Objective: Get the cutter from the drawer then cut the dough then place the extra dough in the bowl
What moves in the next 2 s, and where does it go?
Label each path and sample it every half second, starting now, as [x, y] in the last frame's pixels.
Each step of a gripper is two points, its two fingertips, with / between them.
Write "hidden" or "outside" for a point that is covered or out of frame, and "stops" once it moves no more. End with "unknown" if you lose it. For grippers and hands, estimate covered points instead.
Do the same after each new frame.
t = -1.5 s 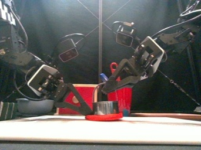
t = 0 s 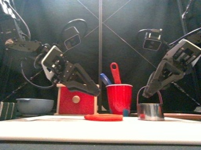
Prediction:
orange dough ring: [104, 117] [104, 117] [104, 117] [68, 90] [43, 77]
left gripper: [98, 95]/[100, 92] [101, 106]/[104, 104] [104, 116]/[108, 115] [70, 79]/[72, 77] [44, 68]/[46, 66]
right gripper: [147, 97]/[144, 95] [148, 99]/[144, 98] [150, 101]/[144, 100] [146, 101]/[142, 100] [143, 104]/[140, 102]

